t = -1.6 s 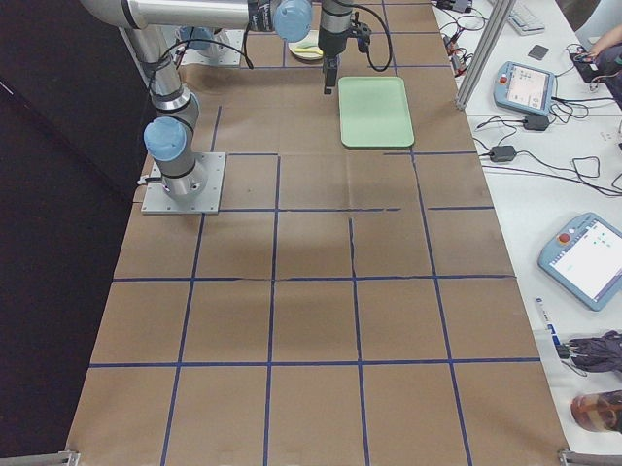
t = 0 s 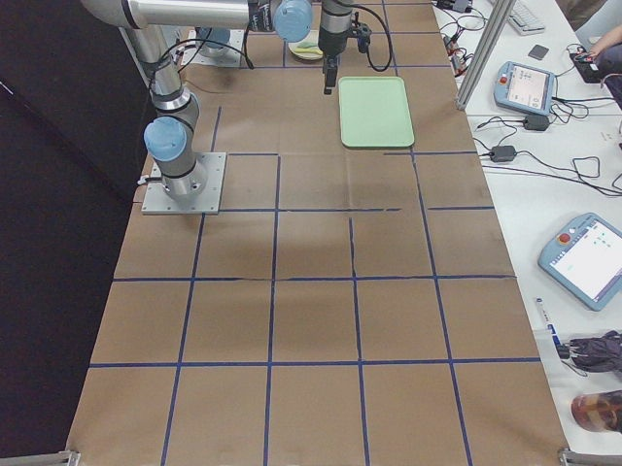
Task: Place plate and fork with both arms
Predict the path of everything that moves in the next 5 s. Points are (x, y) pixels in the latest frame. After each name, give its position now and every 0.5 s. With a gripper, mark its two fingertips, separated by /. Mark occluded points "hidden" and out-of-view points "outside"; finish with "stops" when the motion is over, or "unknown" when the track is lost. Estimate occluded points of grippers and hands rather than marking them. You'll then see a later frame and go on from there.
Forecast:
round white plate: (308, 46) (308, 46) (308, 46) (308, 46) (308, 46) (308, 46) (308, 46) (315, 44) (323, 43) (335, 51) (351, 68)
yellow plastic fork: (308, 50) (308, 50) (308, 50) (308, 50) (308, 50) (308, 50) (308, 50) (315, 50) (323, 49) (335, 58) (351, 74)
robot's left gripper: outside/(319, 1) (318, 8)/(315, 16) (314, 21)/(311, 27) (312, 26)/(310, 31) (312, 31)/(311, 33) (313, 32)/(312, 33) (313, 31)/(313, 32) (315, 29)/(315, 30) (321, 28)/(321, 28) (335, 32)/(335, 32) (355, 47)/(355, 47)

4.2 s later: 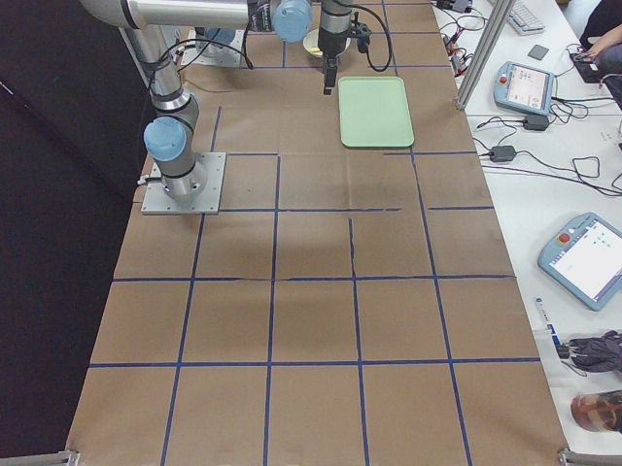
round white plate: (327, 42) (343, 59) (359, 75) (373, 90) (376, 95) (377, 99) (378, 100) stops
yellow plastic fork: (327, 49) (343, 65) (359, 82) (373, 97) (376, 103) (378, 106) (379, 108) stops
pale green spoon: hidden hidden hidden (375, 89) (378, 95) (379, 98) (380, 99) stops
robot's left gripper: (326, 28)/(326, 28) (344, 38)/(344, 38) (363, 58)/(363, 58) (373, 73)/(373, 73) (375, 78)/(375, 78) (376, 81)/(376, 81) (380, 83)/(380, 84) (381, 79)/(381, 82) (368, 35)/(368, 46) outside/(341, 4) outside

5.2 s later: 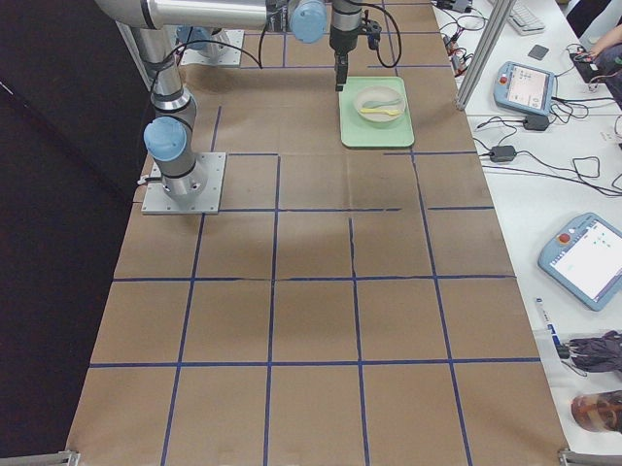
robot's left gripper: outside outside outside outside/(324, 0) outside/(326, 2) outside/(326, 2) outside/(329, 8) stops
robot's right gripper: (339, 71)/(339, 90) (359, 60)/(360, 77) (370, 60)/(371, 76) (373, 75)/(374, 90) (376, 89)/(376, 99) (375, 96)/(375, 101) (375, 102)/(376, 108) (376, 106)/(377, 112) stops

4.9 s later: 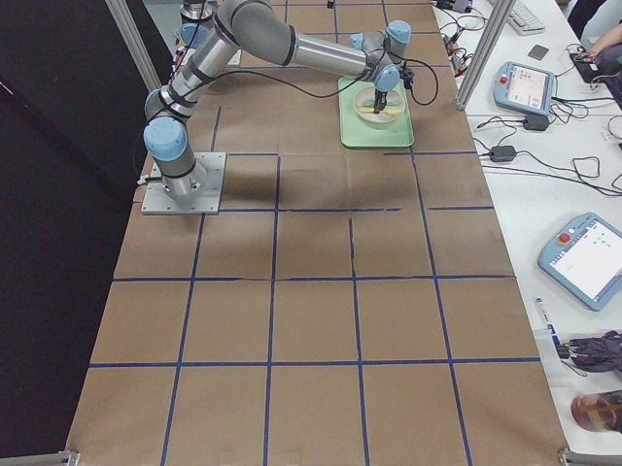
yellow plastic fork: (380, 112) (381, 111) (381, 108) (382, 105) (382, 100) (382, 112) (382, 125) (382, 135) stops
robot's right gripper: (376, 109)/(376, 114) (376, 109)/(377, 112) (377, 109)/(377, 111) (378, 103)/(378, 106) (378, 98)/(378, 101) (386, 112)/(386, 115) (378, 129)/(378, 131) (380, 131)/(380, 132) (383, 119)/(384, 126) (377, 95)/(382, 113) (352, 85)/(356, 104)

